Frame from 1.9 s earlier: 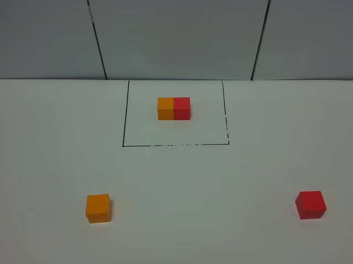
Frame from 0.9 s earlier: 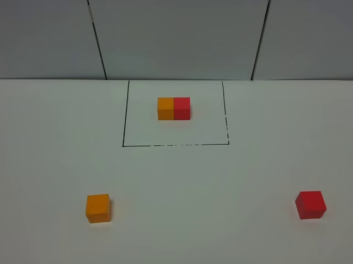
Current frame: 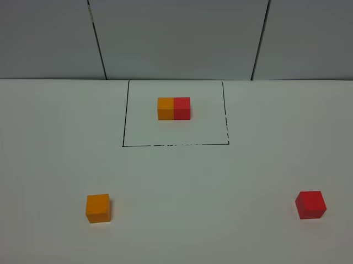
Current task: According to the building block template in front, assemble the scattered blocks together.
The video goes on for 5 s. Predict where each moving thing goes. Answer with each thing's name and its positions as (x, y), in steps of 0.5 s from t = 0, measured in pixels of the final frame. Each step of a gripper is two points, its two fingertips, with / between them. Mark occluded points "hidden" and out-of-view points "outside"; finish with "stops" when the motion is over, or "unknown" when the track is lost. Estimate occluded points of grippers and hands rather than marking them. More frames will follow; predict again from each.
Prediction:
left gripper: outside (1, 219)/(33, 203) (22, 196)/(70, 188) (50, 204)/(97, 202) (63, 208)/(108, 206) (77, 212)/(119, 210) (81, 215)/(123, 213) (79, 219)/(121, 217) (80, 221)/(118, 220) (82, 222)/(113, 222) (87, 212)/(109, 216)

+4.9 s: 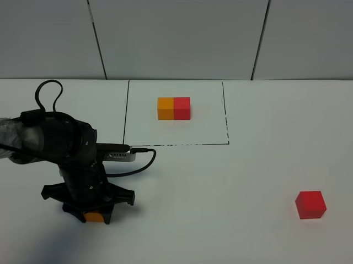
orange cube: (95, 208) hidden hidden hidden (157, 173) (170, 179) (181, 187) (182, 186) stops
left gripper: (84, 222)/(107, 223) (96, 184)/(113, 195) (114, 181)/(123, 196) (132, 178)/(132, 196) (149, 174)/(143, 195) (166, 180)/(162, 201) (178, 188)/(175, 209) (179, 187)/(177, 209) (180, 187)/(177, 209) (180, 187)/(178, 209) (181, 181)/(180, 209)

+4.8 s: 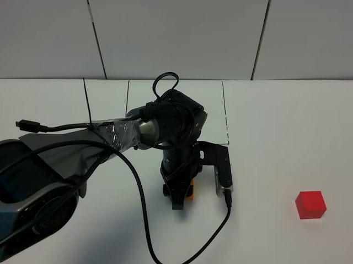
left gripper: (180, 186)/(178, 210) (183, 173)/(181, 208) (182, 158)/(181, 192) (161, 129)/(165, 157) (77, 93)/(91, 106) outside outside outside outside outside outside

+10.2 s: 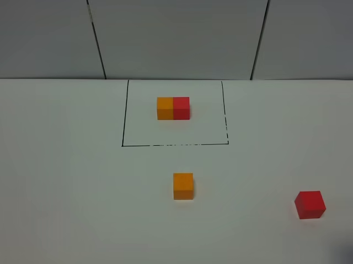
red cube: (311, 205) (311, 205) (311, 205) (311, 205) (311, 205) (311, 205) (311, 205) (313, 204) (308, 191) (299, 178) (261, 175)
right gripper: outside (323, 204)/(352, 203) (300, 202)/(352, 200) (291, 206)/(345, 204) (286, 212)/(339, 210) (286, 218)/(337, 216) (288, 216)/(337, 215) (302, 217)/(326, 214) (300, 207)/(320, 197) (296, 198)/(309, 181) (266, 198)/(268, 177)

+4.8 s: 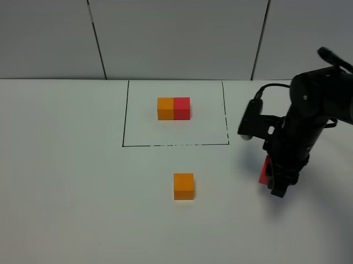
red cube: (272, 172) (237, 183) (228, 188) (222, 188) (216, 187) (211, 185) (210, 186) (208, 186) (205, 187) (202, 188) (202, 188)
right gripper: (276, 196)/(280, 174) (245, 203)/(244, 182) (236, 208)/(233, 188) (230, 209)/(228, 188) (224, 210)/(222, 188) (219, 207)/(218, 186) (218, 208)/(216, 187) (215, 208)/(214, 187) (213, 209)/(211, 188) (210, 211)/(209, 189) (204, 213)/(205, 185)

